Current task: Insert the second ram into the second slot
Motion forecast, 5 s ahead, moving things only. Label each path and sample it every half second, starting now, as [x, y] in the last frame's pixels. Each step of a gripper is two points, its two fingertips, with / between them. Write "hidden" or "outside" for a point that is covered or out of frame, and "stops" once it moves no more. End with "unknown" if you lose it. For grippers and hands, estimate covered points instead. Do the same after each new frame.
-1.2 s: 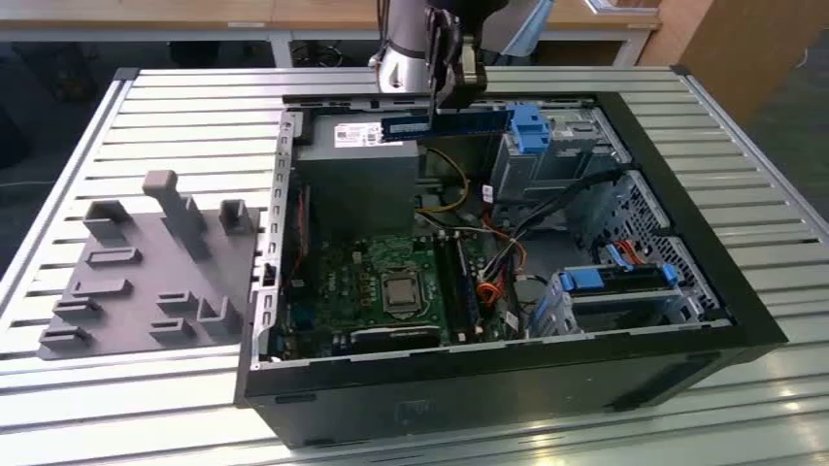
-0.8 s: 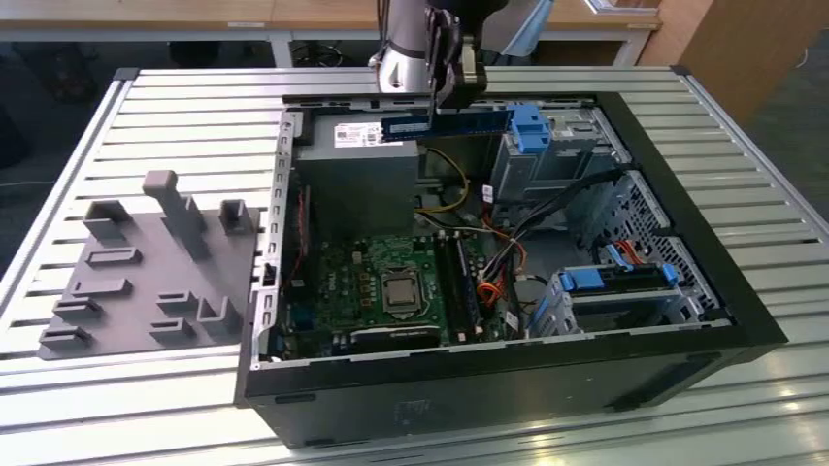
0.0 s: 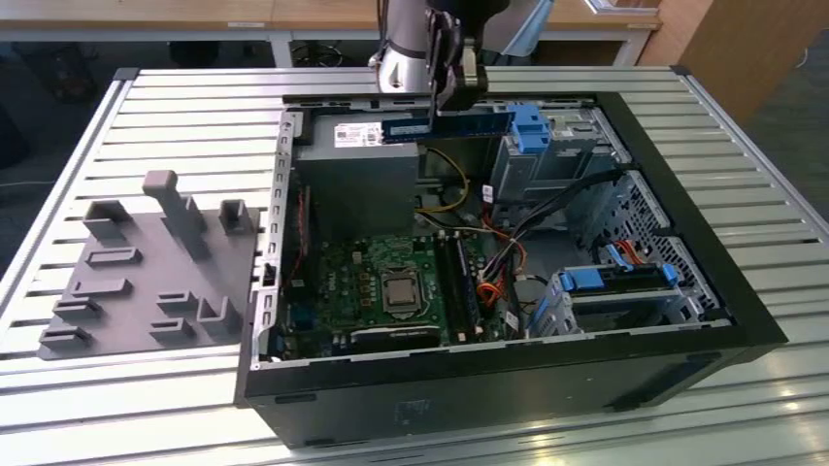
blue RAM stick: [447, 127] [448, 130] [448, 133] [449, 135] [449, 138] [449, 140] [450, 143] [451, 146] stops
gripper: [441, 127]/[442, 130] [441, 130]/[442, 132] [442, 133]/[443, 136] [443, 136]/[444, 139] [443, 138]/[444, 140] [444, 139]/[444, 142] [445, 143]/[445, 145] stops

